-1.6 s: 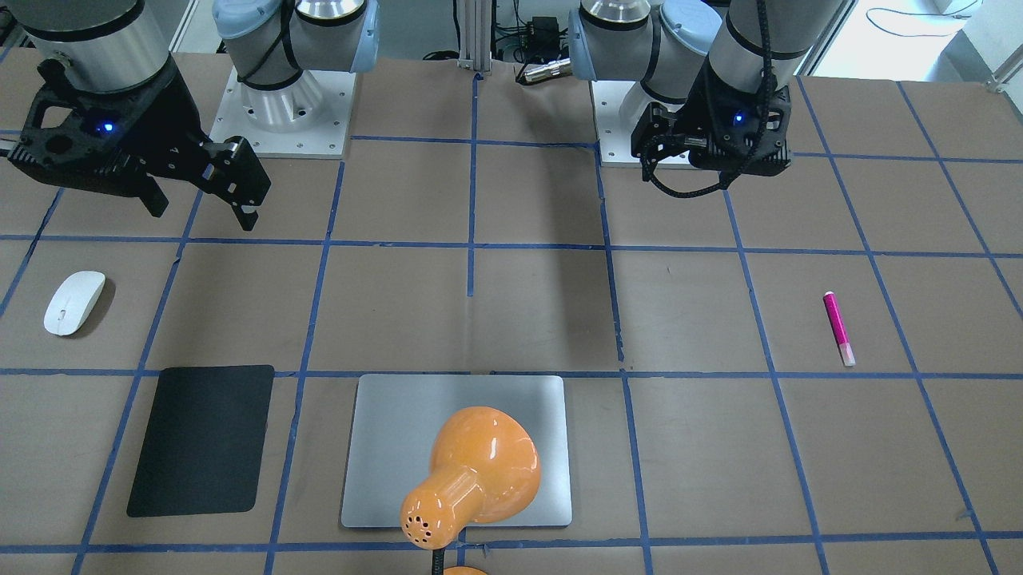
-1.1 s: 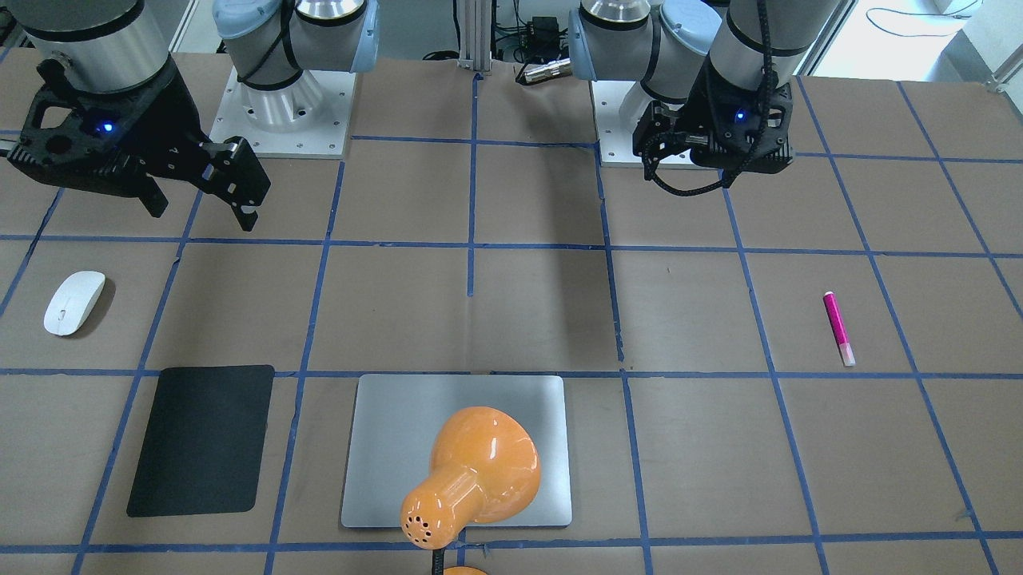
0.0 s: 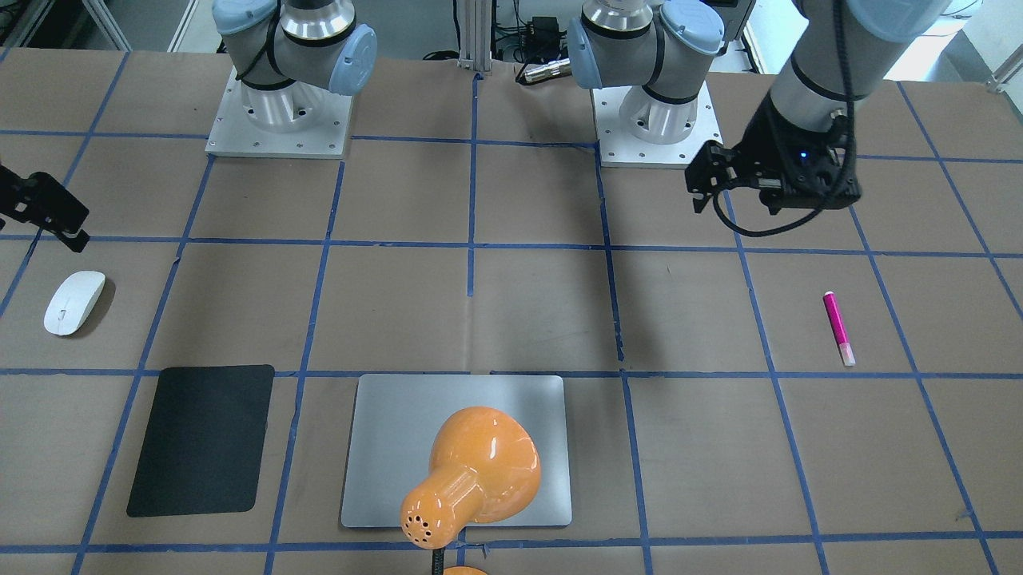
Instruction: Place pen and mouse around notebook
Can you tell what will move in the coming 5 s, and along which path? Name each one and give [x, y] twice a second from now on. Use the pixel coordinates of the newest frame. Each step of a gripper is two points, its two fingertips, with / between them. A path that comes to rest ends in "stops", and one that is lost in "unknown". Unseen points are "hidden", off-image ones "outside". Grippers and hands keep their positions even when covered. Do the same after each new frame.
white computer mouse: [74, 302] [74, 302] [74, 302] [73, 302] [73, 303] [71, 304] [43, 320] [103, 368] [167, 417] [202, 441] [203, 438]
pink pen: [838, 327] [838, 327] [838, 327] [838, 327] [838, 327] [838, 327] [838, 327] [840, 327] [843, 327] [825, 334] [784, 347]
robot's left gripper: [766, 210]/[698, 208] [849, 250]/[787, 246] [890, 278]/[833, 274] [880, 309]/[827, 304] [867, 329]/[817, 323] [853, 336]/[818, 332] [854, 341]/[822, 337] [842, 340]/[832, 339] [851, 338]/[842, 338] [841, 343]/[833, 346] [794, 357]/[786, 361]
robot's right gripper: [84, 246]/[6, 233] [82, 286]/[15, 279] [91, 308]/[32, 304] [100, 309]/[43, 306] [106, 304]/[52, 300] [97, 306]/[59, 304] [77, 320]/[36, 317] [111, 384]/[64, 387] [206, 432]/[163, 437] [241, 437]/[200, 439] [233, 435]/[188, 436]

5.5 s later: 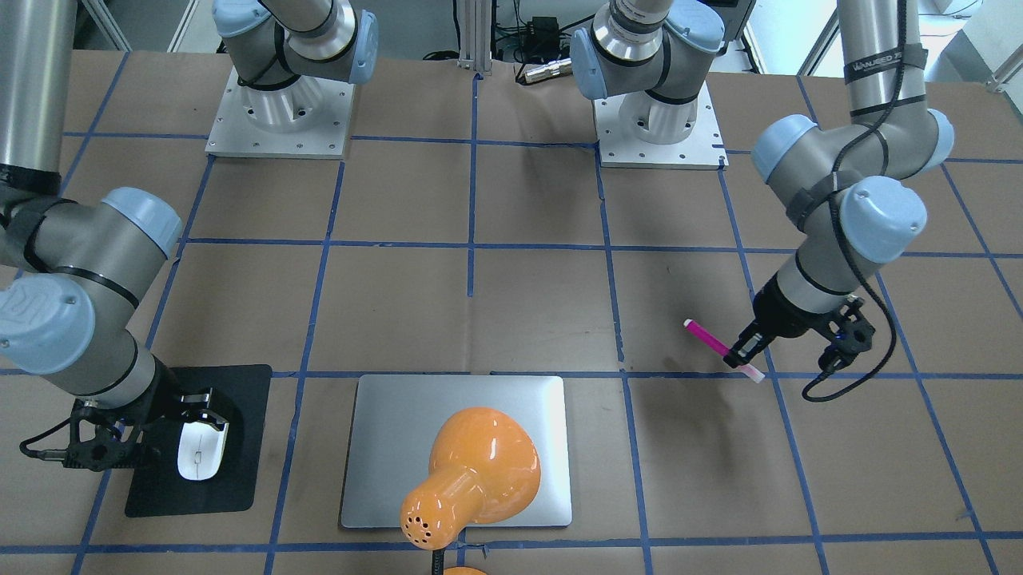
pink pen: [724, 350] [639, 340] [553, 330] [486, 324] [477, 328] stops
robot's left gripper: [737, 356]/[731, 362] [613, 341]/[610, 349] [532, 318]/[530, 326] [497, 322]/[496, 331] [490, 325]/[488, 334] [492, 327]/[491, 336] [492, 318]/[488, 340] [528, 316]/[494, 354] [600, 307]/[544, 329] [675, 289]/[611, 296] [739, 235]/[670, 232]
robot's right gripper: [224, 424]/[158, 425] [230, 360]/[159, 356] [252, 270]/[173, 259] [279, 214]/[195, 206] [282, 206]/[198, 199] stops

